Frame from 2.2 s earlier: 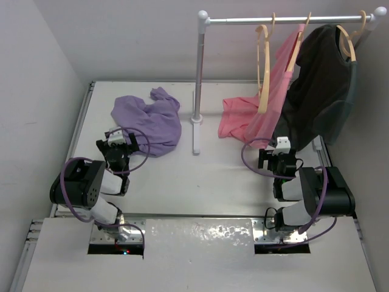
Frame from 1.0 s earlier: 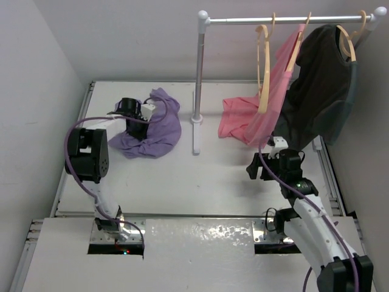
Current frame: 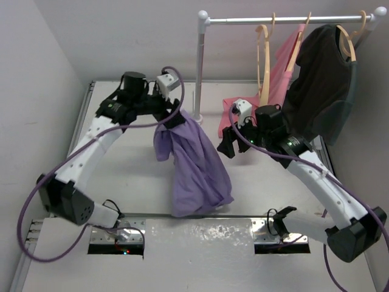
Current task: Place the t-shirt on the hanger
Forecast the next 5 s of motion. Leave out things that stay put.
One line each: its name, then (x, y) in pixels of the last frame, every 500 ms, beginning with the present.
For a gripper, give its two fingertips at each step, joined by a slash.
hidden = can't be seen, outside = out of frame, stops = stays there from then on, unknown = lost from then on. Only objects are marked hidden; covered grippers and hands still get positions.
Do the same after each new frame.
purple t-shirt: (194, 168) (197, 174) (197, 174) (197, 174) (197, 174) (196, 166) (195, 157) (195, 166) (195, 171) (192, 172) (184, 172)
robot's left gripper: (175, 108)/(185, 120) (143, 119)/(155, 123) (176, 166)/(177, 185) (184, 193)/(168, 209) (184, 195)/(183, 196) (180, 128)/(180, 130) (168, 112)/(169, 114) (154, 149)/(166, 152) (162, 131)/(173, 145) (169, 149)/(171, 151) (146, 149)/(147, 150)
robot's right gripper: (218, 148)/(232, 137) (194, 188)/(202, 171) (225, 192)/(237, 180) (231, 195)/(234, 193) (230, 193)/(230, 193) (226, 159)/(226, 159) (226, 153)/(226, 152) (206, 147)/(222, 138) (211, 163)/(223, 156) (210, 164)/(211, 163) (228, 180)/(228, 180)

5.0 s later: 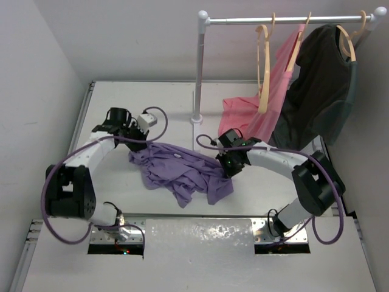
purple t-shirt: (184, 171) (186, 179) (186, 177) (186, 177) (186, 177) (186, 177) (186, 177) (186, 177) (186, 177) (186, 177) (184, 174)
beige hanger: (264, 65) (264, 65) (264, 65) (266, 64) (268, 57) (268, 50) (265, 51) (261, 50) (250, 93) (244, 125) (233, 149)
robot's left gripper: (146, 146)/(146, 147) (143, 148)/(151, 157) (139, 127)/(150, 133) (138, 129)/(149, 135) (138, 133)/(149, 139) (138, 136)/(149, 142) (138, 137)/(149, 143) (140, 133)/(150, 140) (166, 152)/(171, 161) (165, 154)/(166, 156) (161, 129)/(162, 130)
robot's right gripper: (227, 177)/(227, 177) (223, 188)/(239, 175) (198, 115)/(214, 101) (252, 59)/(277, 55) (272, 50)/(299, 46) (263, 61)/(278, 58) (267, 62)/(270, 61) (265, 60)/(268, 60) (255, 105)/(257, 104) (252, 127)/(254, 126) (237, 157)/(239, 156)

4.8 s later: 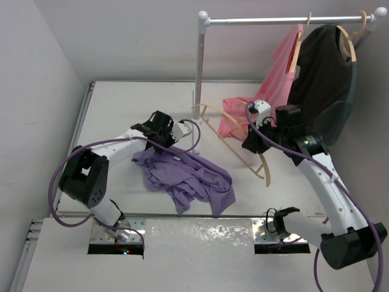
purple t-shirt: (185, 176) (183, 171) (183, 171) (183, 170) (183, 171) (185, 174) (185, 174) (185, 173) (184, 172) (181, 170) (180, 170)
beige hanger: (238, 139) (227, 159) (217, 158) (208, 156) (201, 156) (197, 162) (195, 163) (193, 161) (193, 160) (192, 156) (191, 154)
robot's left gripper: (164, 147)/(164, 148) (161, 128)/(162, 129) (163, 132)/(164, 132) (169, 128)/(170, 129) (177, 132)/(177, 133) (189, 136)/(189, 138) (161, 131)/(165, 141) (155, 164)/(159, 178) (147, 144)/(147, 145) (135, 135)/(136, 136) (131, 127)/(139, 150)
robot's right gripper: (243, 144)/(245, 143) (233, 165)/(234, 164) (221, 164)/(223, 162) (213, 159)/(214, 158) (206, 158)/(207, 156) (205, 164)/(206, 162) (200, 169)/(200, 168) (199, 168)/(200, 166) (198, 167)/(199, 165) (198, 162)/(199, 161) (199, 160)/(200, 158)

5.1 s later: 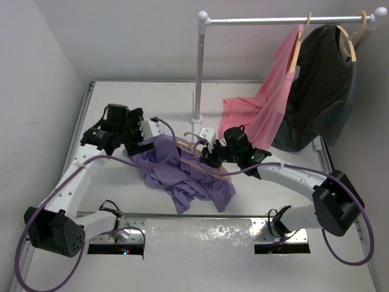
purple t-shirt: (179, 170) (179, 171) (181, 173) (181, 175) (183, 177) (184, 178) (184, 178) (184, 178) (186, 176) stops
beige hanger: (191, 154) (191, 153) (191, 157) (190, 160) (181, 167) (178, 169) (178, 168) (179, 162) (183, 152) (182, 150) (181, 147)
robot's left gripper: (135, 122)/(143, 145) (170, 139)/(168, 154) (172, 151)/(171, 155) (170, 153)/(170, 156) (158, 153)/(158, 156) (159, 152)/(158, 155) (159, 151)/(159, 154) (159, 150)/(159, 153) (157, 141)/(157, 143) (150, 133)/(150, 135) (151, 127)/(151, 129)
robot's right gripper: (199, 160)/(200, 158) (198, 159)/(198, 157) (198, 160)/(199, 158) (198, 161)/(199, 159) (191, 162)/(198, 142) (190, 161)/(194, 157) (188, 171)/(193, 167) (200, 167)/(200, 167) (221, 161)/(221, 161) (228, 159)/(228, 159) (230, 163)/(230, 163)

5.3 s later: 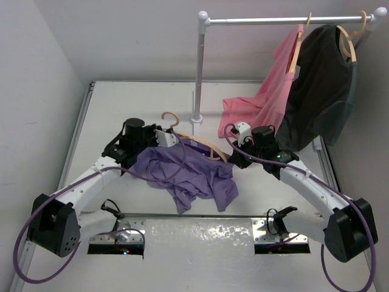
purple t-shirt: (187, 172) (189, 172) (190, 173) (191, 174) (193, 173) (206, 170) (222, 144) (232, 112) (226, 95) (223, 89) (223, 90)
beige hanger: (181, 145) (181, 148) (184, 149) (187, 150) (193, 150) (211, 143) (236, 103) (250, 59) (240, 43) (236, 39) (236, 44)
robot's left gripper: (149, 126)/(150, 128) (148, 125)/(149, 127) (157, 132)/(158, 134) (163, 133)/(164, 135) (168, 129)/(168, 131) (155, 109)/(166, 130) (160, 97)/(176, 120) (161, 103)/(176, 126) (159, 110)/(174, 132) (158, 112)/(173, 134) (157, 115)/(172, 137)
robot's right gripper: (231, 160)/(231, 159) (230, 157)/(231, 157) (198, 140)/(204, 134) (190, 151)/(196, 141) (198, 151)/(199, 149) (222, 150)/(223, 149) (252, 115)/(254, 114) (253, 67)/(255, 66) (244, 50)/(247, 49) (238, 50)/(240, 50) (231, 74)/(253, 68)

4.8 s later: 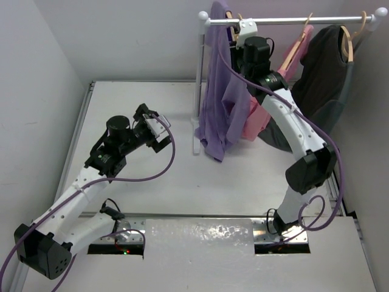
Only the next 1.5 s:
beige hanger: (236, 40) (235, 49) stops
robot's left gripper: (157, 113)/(172, 135) (158, 116)/(172, 138) (141, 127)/(160, 141) (119, 145)/(141, 152)
robot's right gripper: (236, 57)/(244, 55) (237, 75)/(262, 66) (230, 115)/(251, 100) (231, 167)/(249, 159)

